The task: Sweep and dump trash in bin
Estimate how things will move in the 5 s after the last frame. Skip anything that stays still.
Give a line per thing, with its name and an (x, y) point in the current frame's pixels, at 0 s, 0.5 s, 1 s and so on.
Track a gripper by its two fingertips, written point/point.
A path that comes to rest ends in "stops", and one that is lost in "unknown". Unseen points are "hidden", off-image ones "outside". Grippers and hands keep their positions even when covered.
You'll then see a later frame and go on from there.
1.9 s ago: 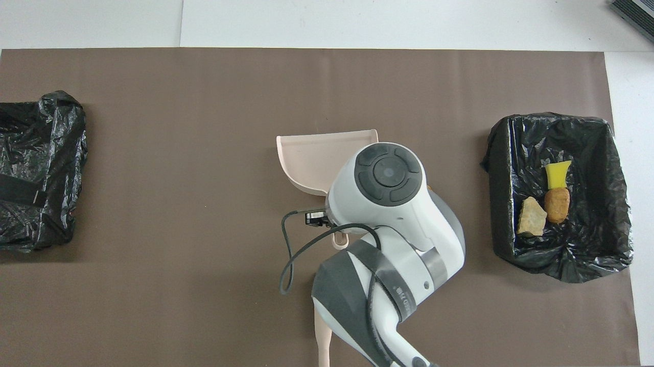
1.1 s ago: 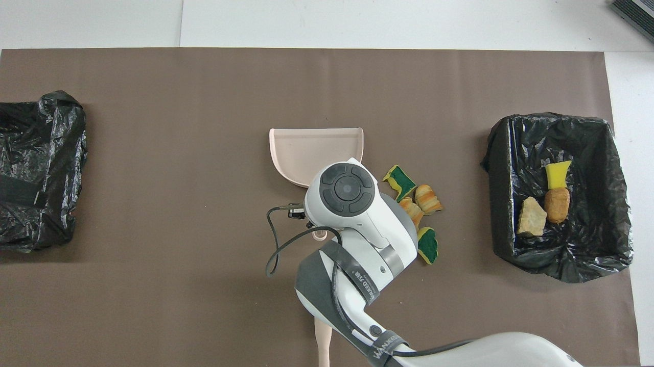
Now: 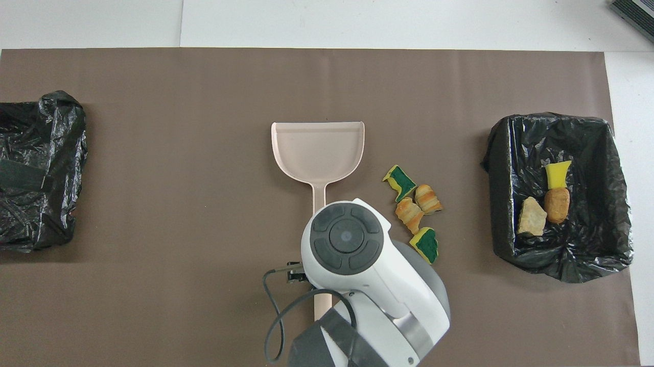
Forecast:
pale pink dustpan: (318, 168) (318, 168) (318, 168) (318, 168) (318, 168) (318, 168) (311, 159) (289, 142) (293, 169) (296, 210) (293, 223)
pale pink hand brush: (323, 336) (323, 336) (323, 336) (323, 336) (319, 336) (340, 318) (408, 269) (473, 232) (432, 224) (394, 220) (440, 229)
green and yellow sponge: (400, 182) (400, 182) (400, 182) (400, 182) (400, 182) (400, 182) (400, 182) (400, 182) (393, 180) (352, 164) (352, 164)
small striped croissant: (428, 199) (428, 199) (428, 199) (428, 199) (428, 199) (428, 199) (428, 199) (428, 199) (415, 198) (359, 195) (359, 195)
small striped croissant: (409, 214) (409, 214) (409, 214) (409, 214) (409, 214) (409, 214) (409, 214) (409, 214) (401, 217) (367, 228) (368, 228)
robot's left gripper: (44, 183)/outside (134, 172)/(77, 163) (221, 171)/(172, 165) (306, 182)/(265, 179) (332, 191)/(293, 188) (334, 192)/(305, 191) (315, 182)/(302, 181) (270, 172)/(259, 165) (261, 192)/(254, 181) (255, 228)/(251, 215) (253, 239)/(251, 226)
robot's right gripper: (354, 270)/(308, 275) (356, 364)/outside outside outside outside (343, 366)/(331, 366) (419, 313)/(406, 314) (492, 266)/(479, 268) (445, 254)/(434, 255) (391, 251)/(380, 251) (448, 252)/(436, 254)

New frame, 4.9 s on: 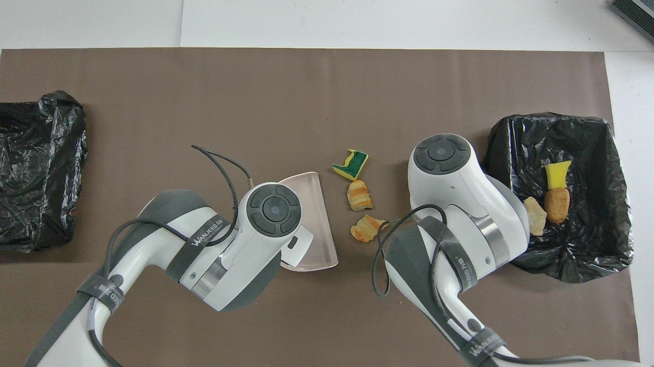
pale pink dustpan: (292, 223) (295, 224) (295, 224) (293, 223) (284, 217) (284, 218) (284, 221) (281, 223) (255, 219) (158, 200) (59, 175)
pale pink hand brush: (439, 224) (438, 261) (378, 259) (347, 249) (392, 206) (390, 197) (339, 237) (346, 238) (373, 259) (349, 285) (333, 296)
green and yellow sponge: (352, 164) (352, 164) (353, 163) (353, 163) (353, 163) (344, 173) (309, 211) (301, 219) (278, 216) (188, 196) (89, 171)
green and yellow sponge: hidden (417, 242) (353, 241) (308, 244) (301, 240) (300, 240) hidden hidden (250, 241) (155, 222) (55, 198)
small striped croissant: (359, 195) (359, 195) (356, 193) (345, 192) (345, 192) (338, 201) (307, 241) (303, 249) (277, 246) (187, 231) (90, 208)
small striped croissant: (368, 228) (366, 228) (341, 219) (300, 211) (295, 206) (293, 207) (289, 213) (282, 216) (254, 209) (162, 191) (60, 165)
robot's left gripper: (253, 240)/(250, 226) (256, 239)/(254, 226) (257, 238)/(254, 224) (256, 238)/(253, 224) (246, 235)/(241, 222) (244, 240)/(239, 228) (241, 246)/(236, 233) (240, 246)/(236, 233) (217, 233)/(215, 219) (122, 219)/(120, 204) outside
robot's right gripper: (443, 246)/(431, 247) (457, 296)/(445, 298) (387, 295)/(377, 297) (347, 294)/(336, 295) (426, 229)/(415, 233) (407, 224)/(398, 229) (353, 273)/(343, 277) (362, 276)/(351, 278) (384, 309)/(372, 310) (355, 337)/(343, 337) (334, 335)/(323, 335)

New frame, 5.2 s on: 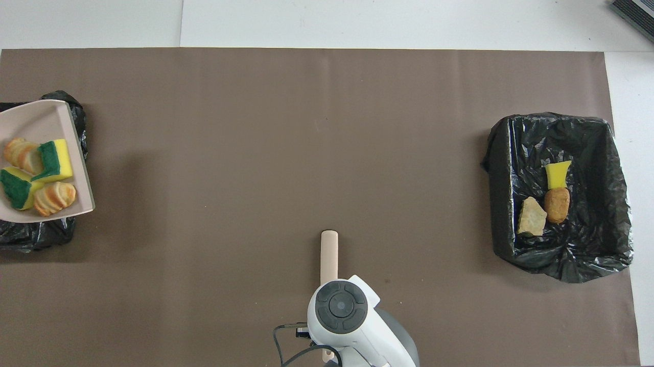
pale pink dustpan: (26, 165) hidden hidden hidden hidden (87, 154) (185, 155) (250, 142) (302, 127) (323, 124) (327, 129)
pale pink hand brush: (329, 297) (334, 291) (339, 287) stops
green and yellow sponge: (53, 161) hidden hidden (7, 195) hidden hidden hidden hidden (9, 190) stops
green and yellow sponge: (19, 189) hidden hidden (27, 214) stops
small striped croissant: (55, 198) hidden hidden (3, 219) (3, 219) (3, 219) hidden hidden (3, 219) stops
small striped croissant: (23, 155) hidden hidden (1, 173) hidden hidden hidden hidden (1, 171) stops
robot's left gripper: outside outside outside outside outside outside (142, 179)/(134, 166) (251, 177)/(238, 171) (314, 155)/(302, 155) (333, 152)/(321, 153) (334, 158)/(321, 159)
robot's right gripper: (335, 335)/(323, 335) (342, 328)/(331, 329) (345, 325)/(334, 325) (352, 317)/(320, 317) (387, 253)/(346, 251) (475, 202)/(428, 205) (601, 193)/(543, 192) (625, 194)/(568, 191) (629, 198)/(570, 198) (634, 197)/(574, 197) (644, 198)/(583, 197)

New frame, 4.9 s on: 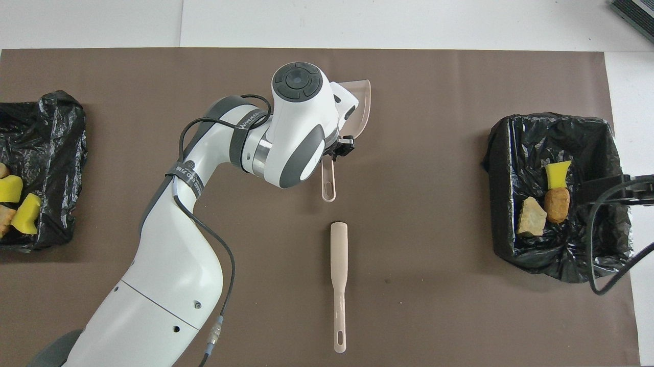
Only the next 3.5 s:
robot's left gripper: (333, 156)/(320, 157) (339, 158)/(324, 159) (331, 162)/(291, 162) (236, 164)/(190, 162) (116, 176)/(63, 172) (36, 195)/outside (30, 199)/outside (40, 201)/outside

